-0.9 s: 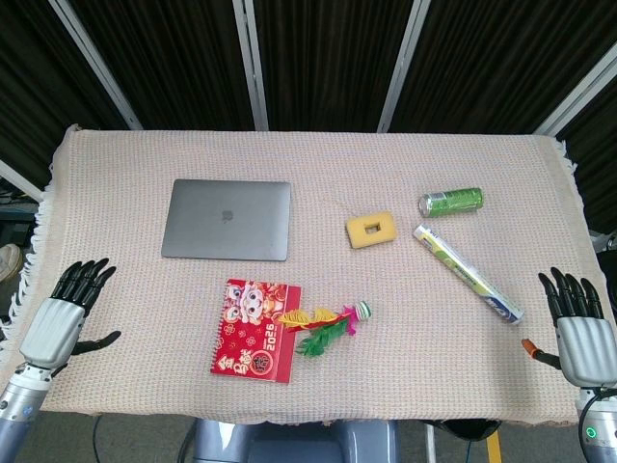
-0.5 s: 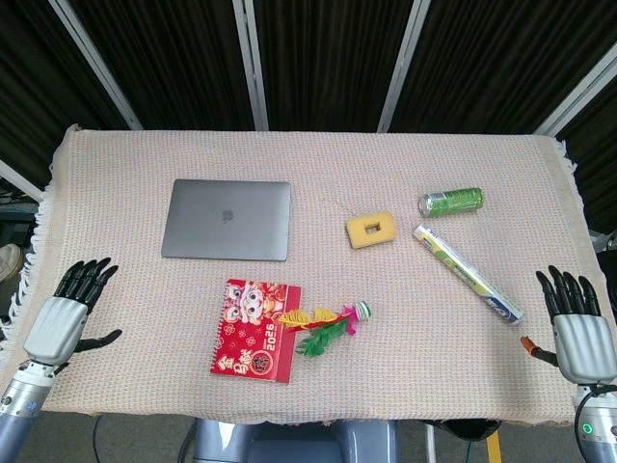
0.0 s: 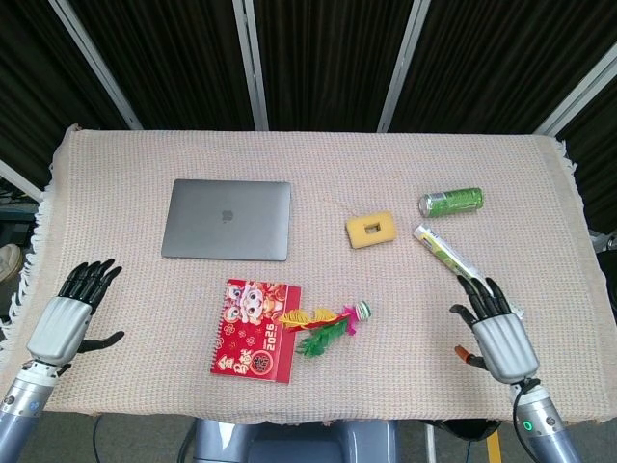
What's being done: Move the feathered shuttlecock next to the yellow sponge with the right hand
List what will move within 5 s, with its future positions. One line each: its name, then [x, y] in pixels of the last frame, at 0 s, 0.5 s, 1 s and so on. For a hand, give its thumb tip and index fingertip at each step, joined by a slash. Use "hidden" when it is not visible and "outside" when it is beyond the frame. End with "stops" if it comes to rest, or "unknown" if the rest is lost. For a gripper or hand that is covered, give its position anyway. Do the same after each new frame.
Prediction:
colorful feathered shuttlecock: [327, 326] [327, 326] [327, 326] [327, 326] [327, 326] [326, 324] [327, 321] [343, 308] [372, 289] [395, 277] [402, 276]
left robot hand: [123, 333]/[121, 268] [123, 332]/[119, 265] [122, 332]/[119, 265] [119, 328]/[113, 262] [116, 326]/[108, 259] [115, 325]/[108, 258] [116, 326]/[110, 258] [119, 329]/[115, 262] [123, 333]/[120, 267] [125, 336]/[124, 269] [125, 337]/[124, 270]
right robot hand: [456, 347]/[451, 310] [389, 355]/[380, 325] [351, 354]/[342, 323] [334, 347]/[323, 320] [321, 340]/[310, 318] [316, 333]/[311, 320] [319, 328]/[318, 320] [341, 315]/[340, 306] [374, 294]/[375, 284] [399, 282]/[401, 272] [410, 280]/[413, 263]

